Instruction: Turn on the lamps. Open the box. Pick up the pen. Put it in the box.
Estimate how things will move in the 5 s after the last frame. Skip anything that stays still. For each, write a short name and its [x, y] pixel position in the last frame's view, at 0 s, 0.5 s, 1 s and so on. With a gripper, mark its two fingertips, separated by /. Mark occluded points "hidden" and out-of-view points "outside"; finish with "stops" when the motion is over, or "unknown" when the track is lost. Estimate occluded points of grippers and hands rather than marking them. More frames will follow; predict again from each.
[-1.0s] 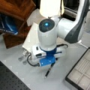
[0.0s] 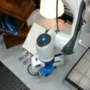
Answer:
black pen: [51, 68] [51, 68] [50, 68] [49, 67] [50, 63] [54, 59] [67, 58] [78, 59] [84, 62] [88, 66] [88, 70]
gripper: [43, 71]/[55, 68] [43, 71]/[55, 68] [45, 71]/[53, 69] [48, 70]/[50, 69] [50, 66]/[52, 65] [52, 61]/[54, 60] [66, 58]/[68, 59] [75, 59]/[77, 60] [82, 62]/[84, 63] [87, 66]/[88, 67] outside

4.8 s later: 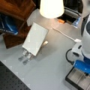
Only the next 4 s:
black pen: [88, 68] [88, 71] [88, 72] [88, 73] [88, 75] stops
gripper: [88, 69]/outside outside outside [87, 67]/outside [84, 61]/outside [77, 56]/outside [66, 50]/[78, 58] [55, 44]/[66, 51] [52, 41]/[63, 48]

